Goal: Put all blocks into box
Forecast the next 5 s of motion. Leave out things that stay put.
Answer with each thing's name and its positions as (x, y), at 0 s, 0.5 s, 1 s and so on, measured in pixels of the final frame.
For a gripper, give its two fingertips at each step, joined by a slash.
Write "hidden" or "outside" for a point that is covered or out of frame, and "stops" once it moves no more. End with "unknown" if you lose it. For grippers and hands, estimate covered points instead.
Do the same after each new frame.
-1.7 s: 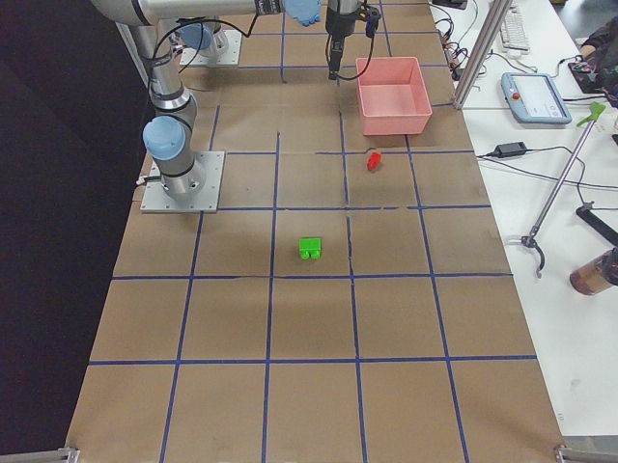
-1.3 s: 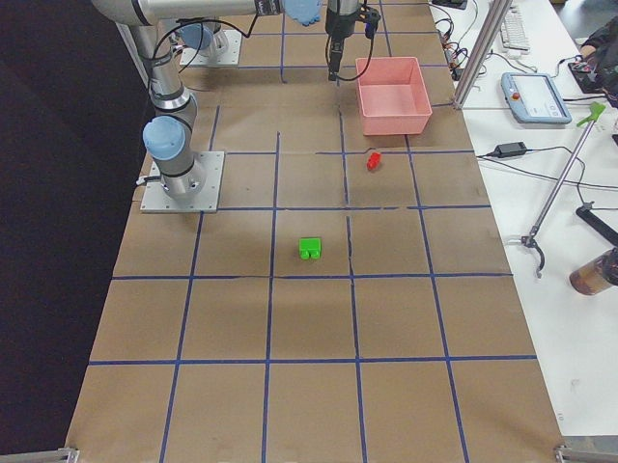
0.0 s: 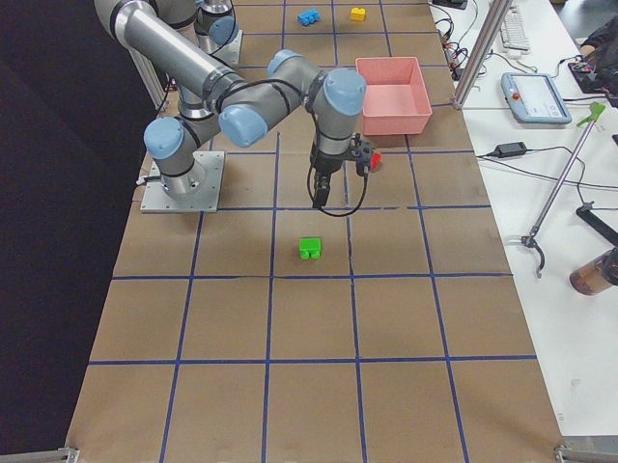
green block: (310, 248) (310, 248) (310, 248) (310, 248) (310, 248) (312, 246) (319, 242) (338, 208) (357, 165) (371, 130) (381, 116)
blue block: (308, 17) (308, 17) (308, 17) (308, 17) (309, 16) (320, 14) (348, 14) (363, 34) hidden hidden hidden
robot's left gripper: outside outside/(324, 3) (312, 9)/(321, 18) (310, 13)/(318, 22) (308, 15)/(314, 21) (320, 12)/(327, 18) (344, 13)/(354, 18) (363, 34)/(376, 37) (384, 62)/(398, 65) (387, 73)/(405, 77) (379, 59)/(397, 66)
robot's right gripper: (318, 181)/(317, 208) (309, 218)/(309, 246) (309, 228)/(307, 254) (313, 235)/(310, 260) (312, 237)/(309, 261) (311, 241)/(309, 258) (316, 238)/(315, 255) (342, 201)/(341, 218) (362, 148)/(361, 164) (370, 126)/(371, 141) (377, 121)/(378, 134)

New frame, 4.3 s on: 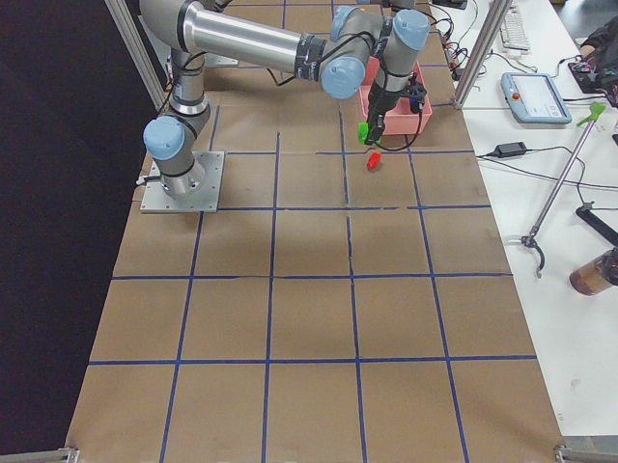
green block: (369, 133) (377, 122) (388, 105) (398, 88) (394, 91) (391, 96) (389, 105) (387, 112) hidden hidden hidden
yellow block: hidden (357, 14) (357, 14) (357, 14) (357, 14) (357, 14) hidden hidden hidden (355, 12) (373, 26)
robot's left gripper: (389, 72)/(403, 75) (382, 67)/(402, 73) (373, 35)/(386, 44) (365, 9)/(371, 19) (358, 2)/(356, 13) (359, 4)/(352, 14) (361, 6)/(354, 16) (362, 9)/(355, 19) (362, 13)/(357, 20) (359, 10)/(357, 16) (364, 9)/(366, 16)
robot's right gripper: (368, 130)/(368, 145) (375, 123)/(376, 136) (387, 112)/(389, 124) (398, 86)/(399, 98) (392, 87)/(393, 98) (391, 84)/(393, 100) (395, 72)/(397, 89) (395, 76)/(403, 96) (379, 97)/(389, 119) (368, 125)/(380, 144) (369, 141)/(384, 157)

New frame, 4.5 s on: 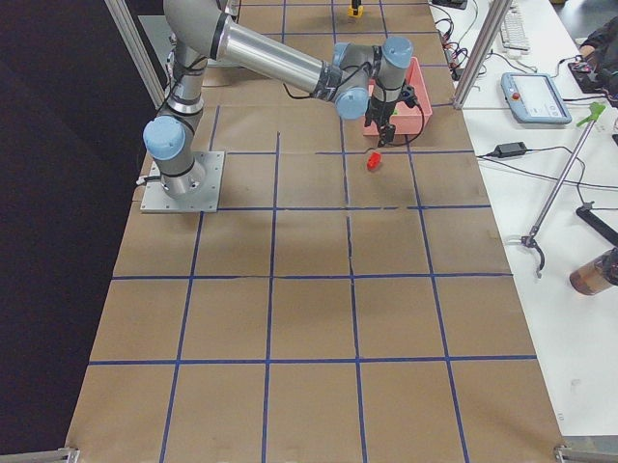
red block: (374, 161) (374, 161) (374, 161) (374, 161) (378, 158) (384, 154) (393, 139) (408, 103) (403, 94) (398, 85) (396, 83)
yellow block: (355, 12) (373, 26) (390, 41) (402, 62) hidden hidden hidden (408, 99) stops
robot's left gripper: (359, 10)/(357, 16) (364, 9)/(366, 16) (385, 31)/(392, 36) (400, 57)/(412, 60) (397, 72)/(415, 75) (391, 66)/(407, 72) (379, 27)/(387, 40) outside/(345, 12) outside outside outside
robot's right gripper: (368, 125)/(380, 144) (369, 141)/(384, 157) (368, 152)/(384, 168) (369, 154)/(384, 169) (373, 158)/(381, 167) (378, 158)/(384, 164) (394, 143)/(399, 150) (409, 104)/(413, 112) (406, 84)/(407, 91) (399, 83)/(399, 95) (399, 81)/(400, 97)

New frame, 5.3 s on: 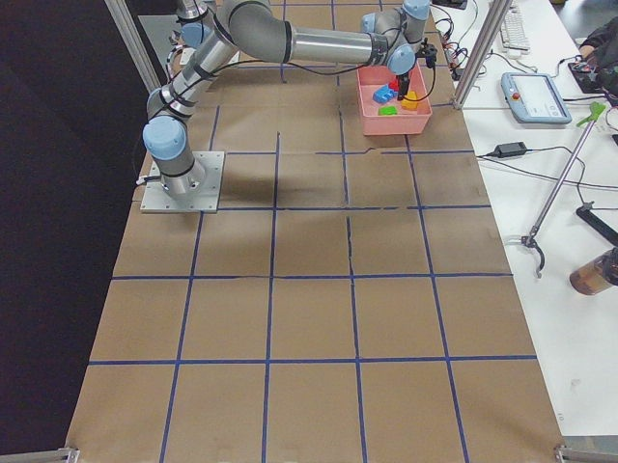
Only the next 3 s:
red block: (396, 85) (398, 88) (399, 91) (398, 94) (397, 98) stops
robot's right gripper: (398, 84)/(400, 100) (399, 88)/(404, 103) (400, 86)/(402, 101) (404, 82)/(400, 98) (406, 73)/(403, 90) (397, 73)/(397, 91) (352, 72)/(351, 90)

